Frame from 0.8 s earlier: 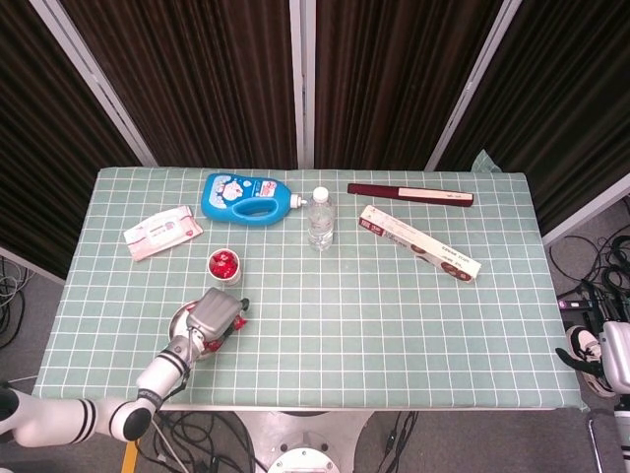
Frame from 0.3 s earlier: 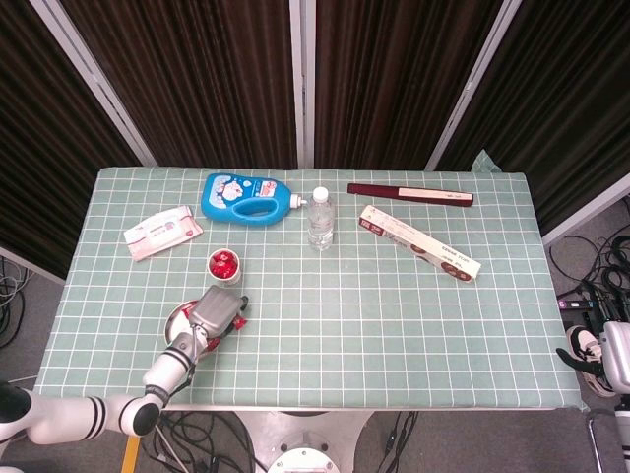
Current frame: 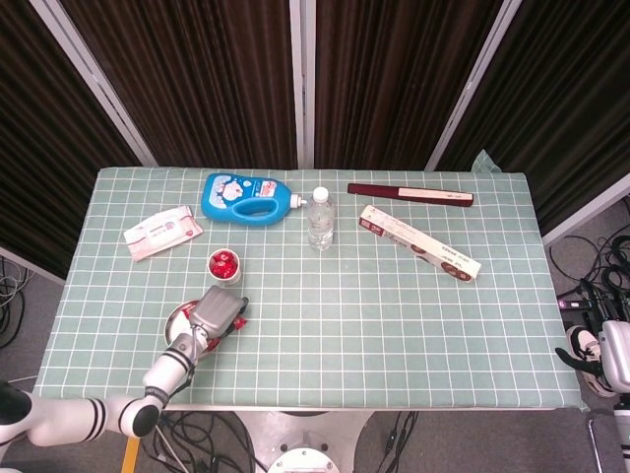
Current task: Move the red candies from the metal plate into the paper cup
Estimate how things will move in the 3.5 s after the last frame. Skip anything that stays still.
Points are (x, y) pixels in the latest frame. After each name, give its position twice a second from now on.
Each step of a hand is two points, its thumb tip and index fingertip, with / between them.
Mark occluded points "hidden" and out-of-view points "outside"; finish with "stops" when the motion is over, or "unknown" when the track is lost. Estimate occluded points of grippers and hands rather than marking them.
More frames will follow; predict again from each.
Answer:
red wrapped candy: (236, 320) (240, 305) (240, 282) (227, 265) (223, 264) (219, 264) stops
left robot hand: (235, 322)/(241, 311) (239, 308)/(243, 298) (238, 286)/(242, 276) (225, 270)/(231, 257) (224, 272)/(231, 256) (211, 270)/(220, 245) (160, 281)/(165, 242) (108, 305)/(104, 260)

